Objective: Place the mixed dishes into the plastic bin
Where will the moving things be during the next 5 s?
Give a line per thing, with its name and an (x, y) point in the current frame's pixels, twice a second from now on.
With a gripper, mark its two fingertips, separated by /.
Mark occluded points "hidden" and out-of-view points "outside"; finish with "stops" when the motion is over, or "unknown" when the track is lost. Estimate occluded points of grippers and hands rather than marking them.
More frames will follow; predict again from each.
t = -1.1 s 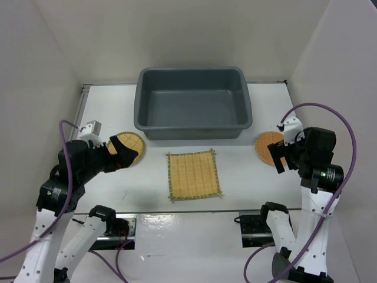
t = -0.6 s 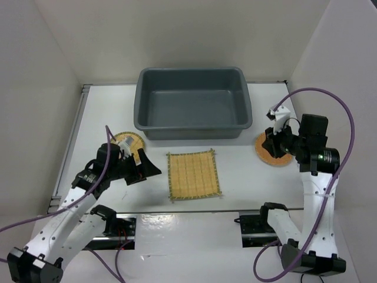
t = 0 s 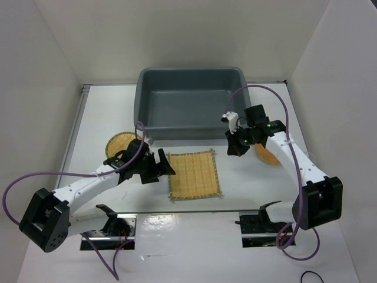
square bamboo tray: (193, 175) (193, 175) (194, 175) (197, 173) (190, 170) (201, 84) (201, 106) (211, 109) (213, 116) stops
robot's left gripper: (159, 180)/(175, 173) (170, 183)/(183, 175) (176, 183)/(187, 176) (187, 180)/(187, 180) (179, 176)/(180, 176) (190, 88)/(190, 87) (193, 107)/(194, 106) (205, 114)/(205, 114) (197, 120)/(208, 110) (140, 84)/(158, 75) (104, 147)/(112, 130)
robot's right gripper: (227, 154)/(227, 154) (213, 164)/(213, 164) (208, 167)/(208, 167) (207, 163)/(207, 163) (236, 137)/(236, 137) (276, 133)/(276, 133) (279, 133)/(279, 133) (279, 134)/(279, 134) stops

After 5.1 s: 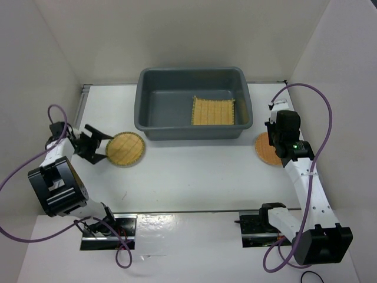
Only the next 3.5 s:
round yellow bamboo plate: (125, 149) (125, 149) (123, 150) (124, 151) (124, 151) (126, 148) (126, 144) (114, 110)
robot's left gripper: (107, 154)/(113, 137) (110, 159)/(115, 143) (110, 159)/(115, 143) (101, 150)/(107, 135) (108, 166)/(112, 149) (117, 158)/(118, 146) (120, 152)/(120, 151) (91, 114)/(91, 114)

